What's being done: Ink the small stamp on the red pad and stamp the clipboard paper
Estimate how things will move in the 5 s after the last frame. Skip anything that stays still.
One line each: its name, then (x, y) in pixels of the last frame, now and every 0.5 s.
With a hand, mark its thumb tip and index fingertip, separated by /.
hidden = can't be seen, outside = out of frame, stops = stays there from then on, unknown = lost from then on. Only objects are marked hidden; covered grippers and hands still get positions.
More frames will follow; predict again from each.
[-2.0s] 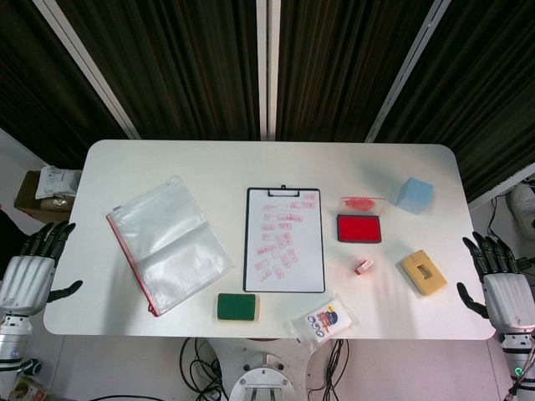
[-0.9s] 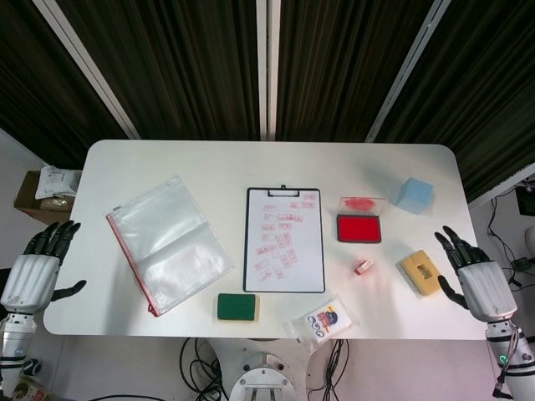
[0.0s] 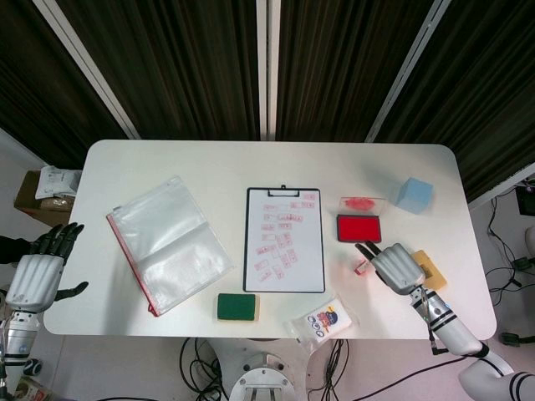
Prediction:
small red and white stamp: (364, 267) (364, 267) (364, 267) (364, 267) (363, 266) (362, 264) (368, 244) (369, 225) (363, 223) stops
left robot hand: (88, 283)/(84, 225) (85, 282)/(80, 225) (84, 282)/(79, 225) (83, 283)/(78, 225) (82, 283)/(76, 226) (81, 283)/(74, 226) (81, 283)/(75, 226) (80, 283)/(75, 226) (78, 283)/(72, 226) stops
right robot hand: (374, 269)/(355, 245) (369, 272)/(355, 256) (367, 272)/(354, 256) (365, 271)/(355, 258) (365, 270)/(356, 259) (365, 268)/(357, 257) (370, 248)/(363, 236) (369, 230)/(364, 217) (363, 228)/(358, 215) stops

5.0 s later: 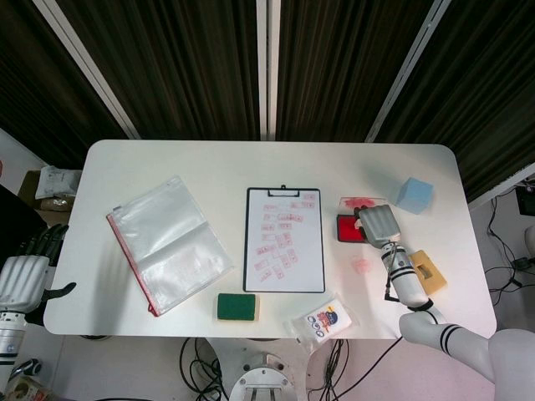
small red and white stamp: (363, 224) (360, 218) (334, 217) (314, 219) (306, 224) (304, 226) (303, 227) (303, 227) (303, 227) (313, 221) (341, 220)
left robot hand: (76, 283)/(69, 226) (75, 283)/(67, 225) (72, 282)/(64, 225) (68, 283)/(59, 225) (65, 284)/(54, 226) (62, 285)/(51, 226) (60, 286)/(49, 227) (60, 285)/(48, 227) (59, 285)/(48, 227) (62, 285)/(51, 227) (70, 286)/(61, 228)
right robot hand: (362, 229)/(356, 216) (359, 223)/(354, 211) (335, 221)/(330, 209) (315, 223)/(308, 211) (306, 228)/(297, 215) (305, 230)/(295, 218) (304, 231)/(295, 219) (303, 231)/(294, 220) (303, 231)/(295, 220) (314, 225)/(307, 212) (343, 225)/(337, 213)
human hand: outside (41, 179)/(36, 183) (20, 220)/(12, 228) (13, 222)/(8, 228) (18, 201)/(12, 205) (23, 201)/(17, 205) (17, 230)/(9, 235) (16, 198)/(10, 202) (26, 195)/(19, 200) (20, 222)/(13, 227) (15, 219)/(8, 223)

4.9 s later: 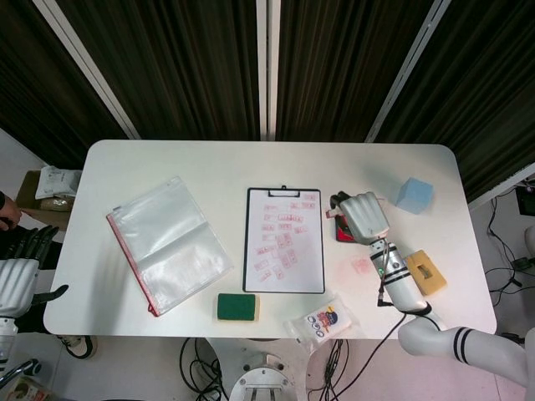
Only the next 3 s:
small red and white stamp: (335, 212) (364, 252) (362, 262) stops
left robot hand: (68, 286)/(59, 227) (79, 287)/(73, 230) stops
right robot hand: (338, 217)/(332, 205) (366, 257)/(359, 245) (364, 267)/(357, 255) (364, 268)/(357, 256) (364, 268)/(357, 256) (364, 268)/(355, 255) (373, 270)/(355, 239)
human hand: (14, 225)/(7, 230) (18, 194)/(12, 198) (22, 196)/(15, 200) (12, 213)/(7, 217) (10, 211)/(4, 216) (23, 182)/(17, 187) (14, 233)/(6, 239)

